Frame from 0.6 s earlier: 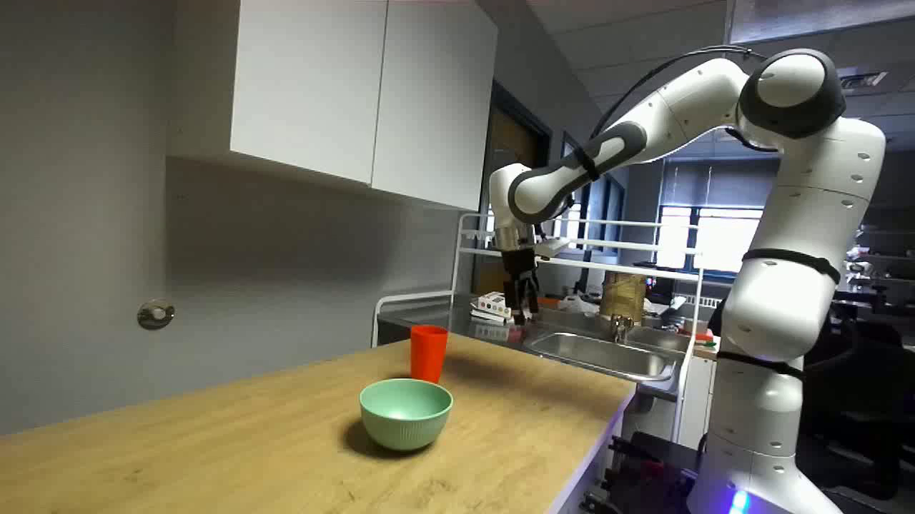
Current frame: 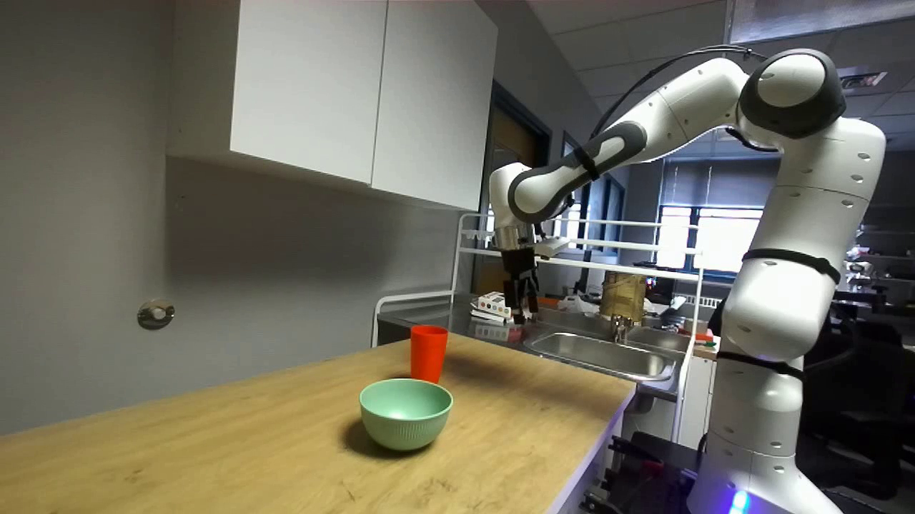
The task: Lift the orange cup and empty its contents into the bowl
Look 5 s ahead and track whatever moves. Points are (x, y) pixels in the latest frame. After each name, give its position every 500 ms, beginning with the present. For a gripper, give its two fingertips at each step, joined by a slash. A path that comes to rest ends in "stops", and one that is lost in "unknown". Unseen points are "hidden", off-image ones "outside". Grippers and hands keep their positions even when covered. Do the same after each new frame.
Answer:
gripper: (533, 310)/(519, 322) (531, 313)/(517, 324) (502, 313)/(489, 325) (473, 313)/(459, 325) (452, 315)/(438, 328) (443, 330)/(432, 342) (438, 341)/(434, 345) (431, 336)/(430, 337) (432, 333)/(431, 335) (434, 329)/(434, 330) (439, 321)/(439, 323)

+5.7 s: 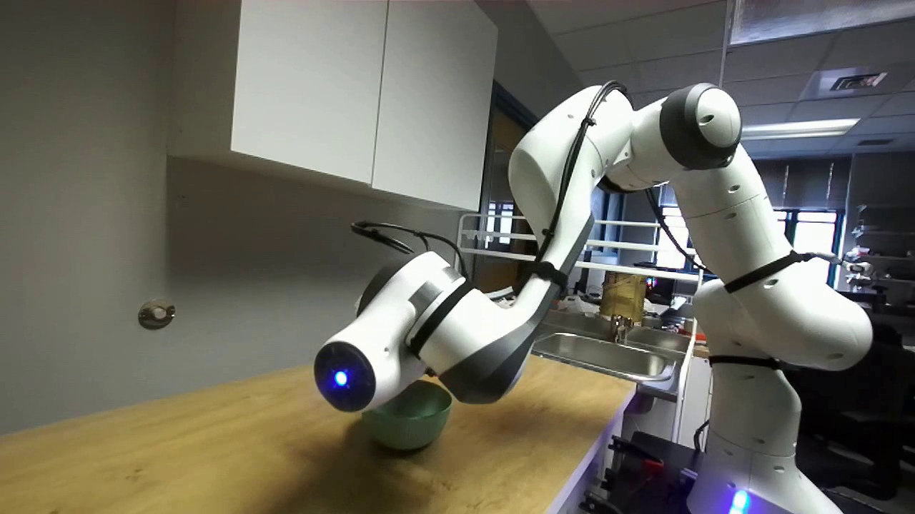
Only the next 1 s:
gripper: (443, 324)/(443, 326) (440, 317)/(440, 319) (434, 308)/(434, 310)

